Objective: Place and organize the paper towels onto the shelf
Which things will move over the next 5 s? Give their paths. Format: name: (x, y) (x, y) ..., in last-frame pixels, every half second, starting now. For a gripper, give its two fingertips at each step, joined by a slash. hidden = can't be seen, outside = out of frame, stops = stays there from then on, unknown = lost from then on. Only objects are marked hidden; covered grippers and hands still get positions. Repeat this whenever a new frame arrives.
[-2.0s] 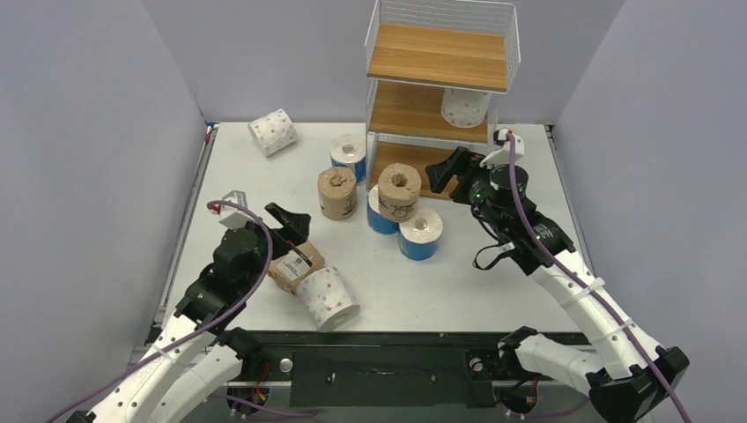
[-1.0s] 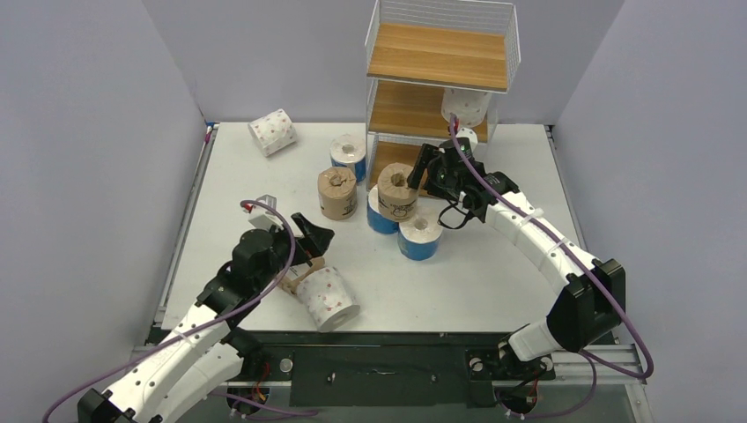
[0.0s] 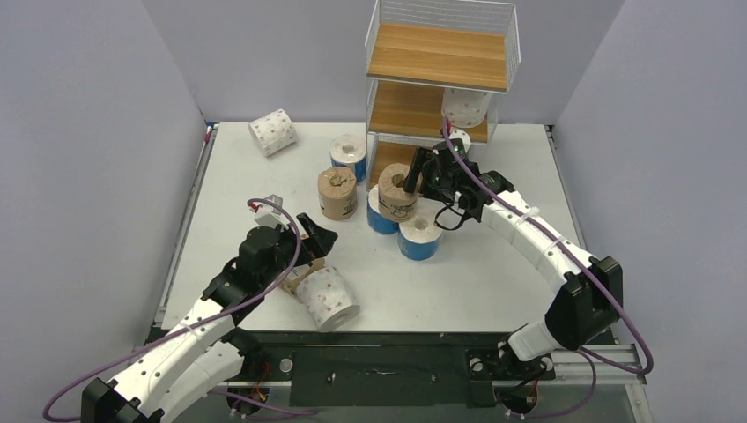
brown paper-wrapped roll: (398, 192) (403, 189) (417, 182) (452, 196) (463, 208) (441, 209) (429, 210) (442, 190) stops
blue-wrapped paper roll: (420, 233) (420, 233) (420, 233) (420, 233) (419, 233) (410, 239) (398, 245) stops
robot's right gripper: (405, 184)/(431, 190) (405, 184)/(419, 188) (420, 179)/(433, 182) (466, 195)/(479, 201) (475, 205)/(484, 213) (446, 210)/(454, 216) (434, 211)/(443, 218) (457, 186)/(464, 194) (455, 182)/(462, 191) (452, 175)/(466, 191) (460, 171)/(478, 191)

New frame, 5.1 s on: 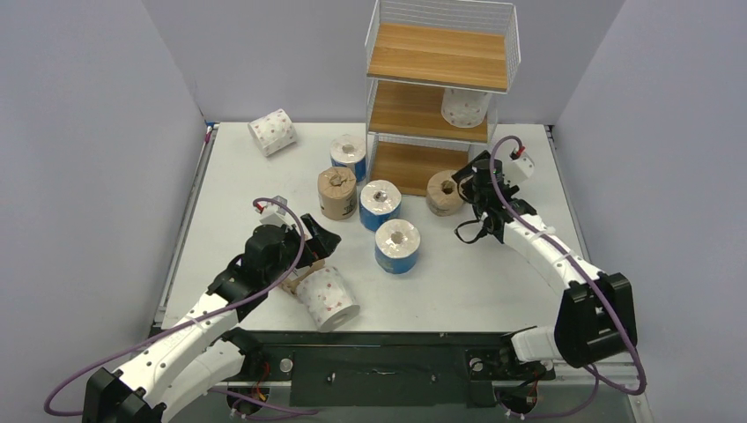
brown paper-wrapped roll: (445, 193) (446, 193) (446, 193) (448, 191) (450, 178) (453, 168) (453, 167) (453, 165) (453, 162) (454, 155) (454, 155)
robot's right gripper: (461, 172)/(480, 192) (457, 218)/(468, 223) (446, 232)/(448, 233) (440, 213)/(442, 215) (442, 190)/(444, 192) (445, 188)/(447, 189) (453, 192)/(455, 193) (453, 186)/(454, 187) (455, 181)/(456, 182) (455, 176)/(457, 177) (451, 182)/(453, 184)

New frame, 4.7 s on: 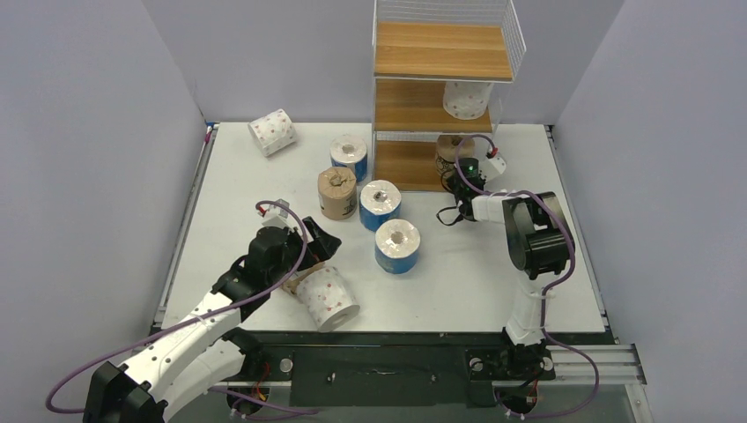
blue-wrapped paper roll: (397, 245) (397, 245) (397, 245) (397, 245) (397, 245) (397, 245) (397, 245) (402, 248) (442, 182) (470, 127) (484, 90)
robot's left gripper: (313, 250)/(339, 240) (311, 249)/(337, 239) (306, 249)/(333, 239) (300, 241)/(327, 226) (304, 240)/(330, 227) (309, 239)/(336, 229) (310, 239)/(337, 229) (313, 238)/(339, 228) (323, 185)/(348, 174) (347, 102)/(377, 101) (384, 62)/(420, 82)
robot's right gripper: (454, 176)/(455, 177) (446, 177)/(450, 180) (429, 194)/(443, 200) (430, 216)/(457, 226) (403, 228)/(431, 231) (398, 234)/(422, 235) (400, 238)/(420, 239) (408, 239)/(424, 240) (455, 181)/(471, 187) (490, 118)/(506, 127) (502, 87)/(517, 98)

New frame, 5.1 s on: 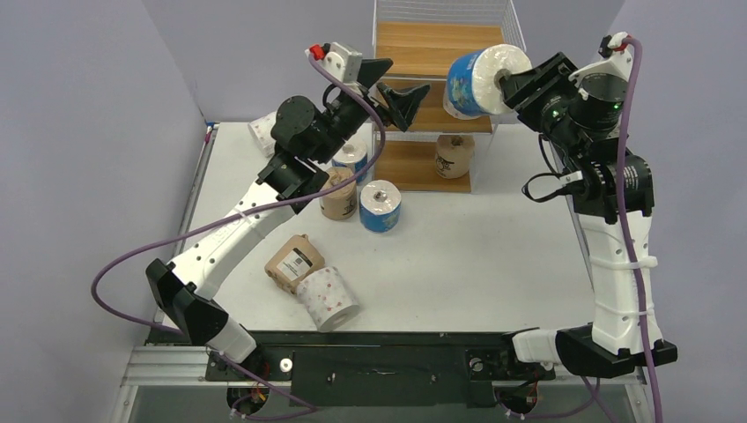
blue-wrapped paper roll: (487, 81) (485, 75) (484, 71) (481, 68) (476, 67) (474, 60) (471, 59) (466, 55) (459, 47) (456, 43) (452, 41)
robot's left gripper: (391, 61)/(428, 83) (421, 81)/(456, 110) (434, 70)/(469, 106) (447, 77)/(480, 112) (441, 73)/(479, 102) (443, 65)/(483, 90) (438, 64)/(478, 88) (434, 55)/(475, 76) (425, 43)/(464, 60) stops
robot's right gripper: (505, 79)/(519, 91) (500, 74)/(514, 86) (499, 69)/(511, 82) (498, 65)/(510, 78) (491, 67)/(503, 80) (488, 59)/(499, 73) (483, 58)/(495, 73) (477, 47)/(491, 66) (486, 49)/(500, 72) (502, 69)/(515, 91) (492, 70)/(510, 89)

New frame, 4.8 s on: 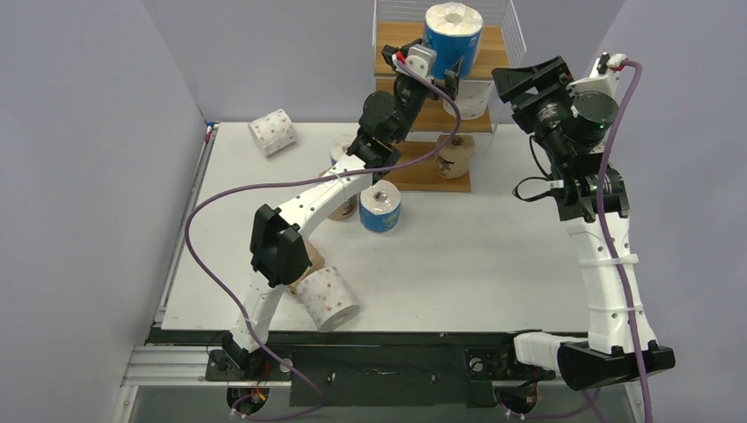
blue-wrapped paper roll: (452, 41) (452, 41) (452, 41) (452, 41) (448, 36) (438, 29) (431, 26) (430, 26) (430, 26) (430, 26) (420, 22)
robot's left gripper: (421, 40)/(460, 56) (420, 43)/(464, 64) (322, 116)/(363, 122) (306, 194)/(340, 198) (301, 207)/(333, 212) (306, 214)/(337, 221) (310, 217)/(341, 224) (312, 218)/(342, 224) (311, 221)/(340, 226) stops
robot's right gripper: (495, 71)/(510, 91) (489, 73)/(512, 86) (460, 69)/(488, 76) (442, 76)/(472, 81) (437, 59)/(468, 63) (424, 54)/(453, 58) (413, 51)/(442, 53) (446, 33)/(467, 40) (461, 37)/(465, 40) (459, 38)/(461, 41) (444, 36)/(447, 38)

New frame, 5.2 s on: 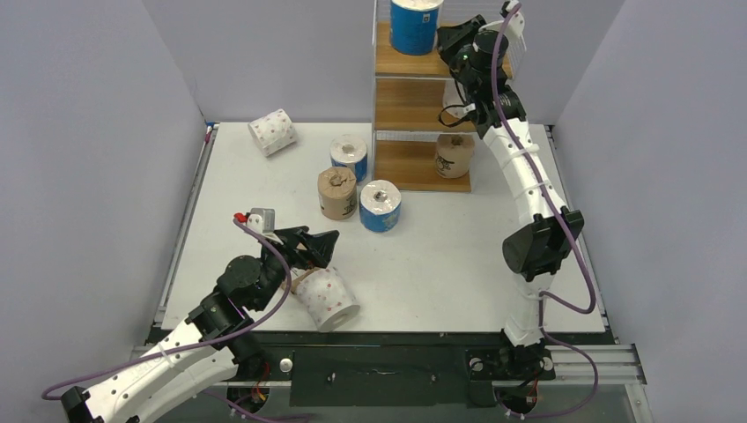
robot's left gripper: (307, 226)/(337, 230) (309, 227)/(339, 231) (309, 227)/(339, 231) (308, 227)/(338, 231) (308, 227)/(338, 231) (308, 227)/(339, 231) (307, 227)/(338, 230) (304, 226)/(333, 228) (277, 233)/(306, 218) (281, 234)/(311, 218) (300, 237)/(330, 227)
robot's right gripper: (438, 30)/(441, 33) (430, 28)/(432, 31) (448, 24)/(451, 27) (441, 17)/(444, 21) (434, 15)/(436, 19) (425, 15)/(427, 20) (427, 15)/(429, 20) (461, 1)/(468, 17) (474, 104)/(488, 115) (419, 189)/(455, 195) (406, 195)/(437, 204)

